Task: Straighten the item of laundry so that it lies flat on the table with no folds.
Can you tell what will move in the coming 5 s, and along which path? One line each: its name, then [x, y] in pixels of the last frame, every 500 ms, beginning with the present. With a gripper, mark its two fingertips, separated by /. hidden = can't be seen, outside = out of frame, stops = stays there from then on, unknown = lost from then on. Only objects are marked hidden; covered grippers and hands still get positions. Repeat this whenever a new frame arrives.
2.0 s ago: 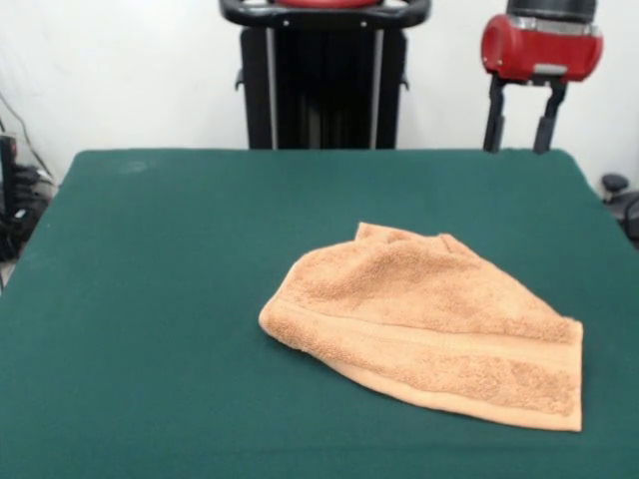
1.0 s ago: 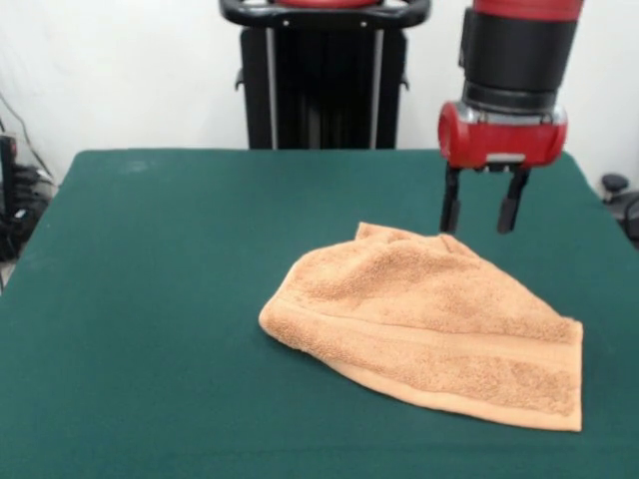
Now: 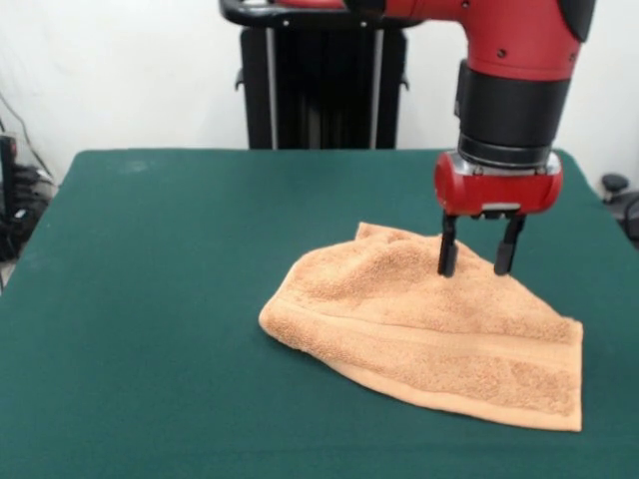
gripper: [498, 272]/[457, 273] [507, 274]/[466, 275] [506, 274]/[465, 276] [497, 268]/[456, 269] [478, 246]/[435, 246] [449, 223]/[403, 222] [440, 220]/[395, 219] [427, 219]/[384, 218] [400, 215]/[360, 214] [377, 224]/[338, 223] [379, 238]/[343, 238]

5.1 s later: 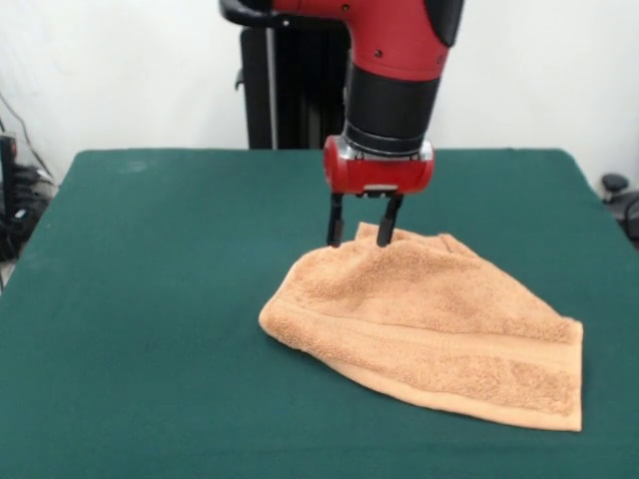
gripper: [380, 242]/[344, 242] [387, 249]/[354, 251] [377, 250]/[345, 252] [363, 238]/[330, 239] [341, 224]/[307, 224] [340, 218]/[307, 218] [360, 210]/[329, 211] [380, 216]/[349, 219] [394, 230]/[361, 232] [402, 230]/[371, 232] [405, 225]/[377, 228]

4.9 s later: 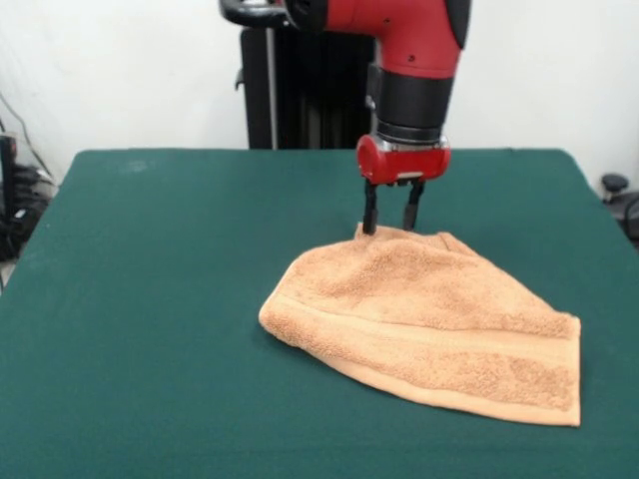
gripper: [406, 226]/[377, 229] [390, 223]/[364, 226] [386, 225]/[359, 228] [386, 225]/[358, 229] [385, 224]/[357, 228] [388, 223]/[359, 227] [391, 218]/[362, 223] [389, 214]/[359, 219] [389, 214]/[360, 220] stops

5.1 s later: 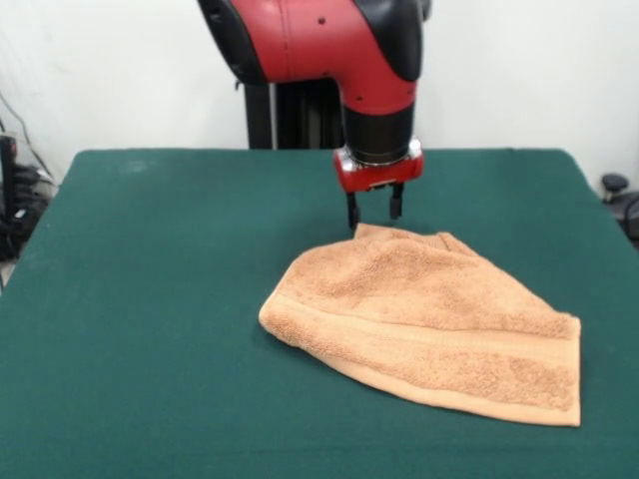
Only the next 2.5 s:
gripper: [394, 214]/[365, 220] [393, 220]/[363, 225] [394, 225]/[363, 230] [396, 232]/[363, 237] [401, 237]/[367, 242] [412, 239]/[379, 244]

